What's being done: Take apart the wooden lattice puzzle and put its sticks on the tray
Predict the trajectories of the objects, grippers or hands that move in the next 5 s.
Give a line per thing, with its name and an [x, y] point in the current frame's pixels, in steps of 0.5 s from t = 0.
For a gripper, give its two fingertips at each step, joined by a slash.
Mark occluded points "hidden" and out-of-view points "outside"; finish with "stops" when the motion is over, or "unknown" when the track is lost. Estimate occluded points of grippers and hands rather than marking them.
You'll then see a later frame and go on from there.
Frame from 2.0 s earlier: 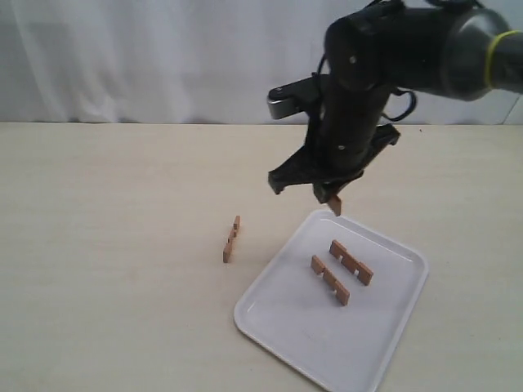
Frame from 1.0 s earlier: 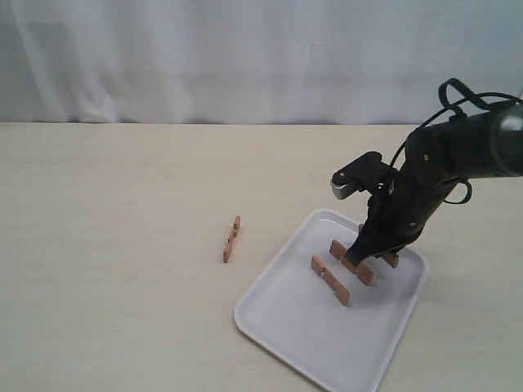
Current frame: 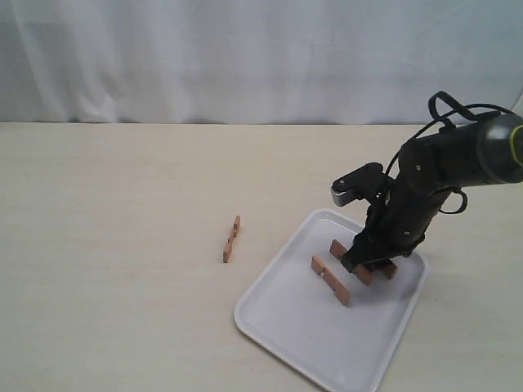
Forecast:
notched wooden stick: [231, 239] [231, 239] [231, 239] [231, 239] [231, 239] [231, 239] [233, 241] [239, 239] [257, 235] [282, 274] [294, 303]
robot's right gripper: [363, 268]/[386, 252] [358, 236]/[387, 226] [243, 214]/[274, 209] [215, 215]/[247, 202] [210, 214]/[243, 204] [221, 225]/[251, 215] [212, 240]/[240, 232] [230, 244]/[247, 238] [245, 231]/[262, 223] [272, 284]/[288, 272] [274, 312]/[289, 299]

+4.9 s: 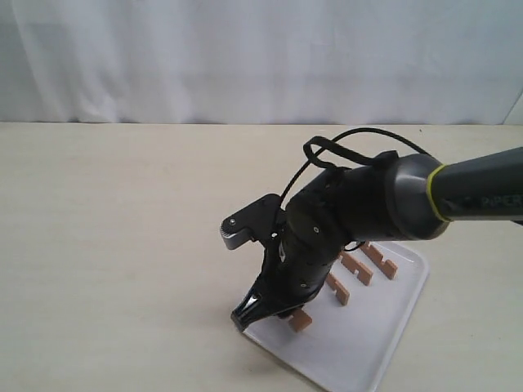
notched wooden stick: [286, 305] [328, 296] [345, 286] stops
notched wooden stick: [330, 280] [333, 279] [345, 269] hidden [347, 267] stops
robot's right gripper: [271, 309]/[287, 296] [290, 312]/[301, 301] [283, 301]/[309, 279] [307, 268]/[310, 266] [342, 278]/[345, 276] [445, 202]/[449, 199] [462, 234]/[466, 231] [518, 270]/[521, 269] outside outside outside

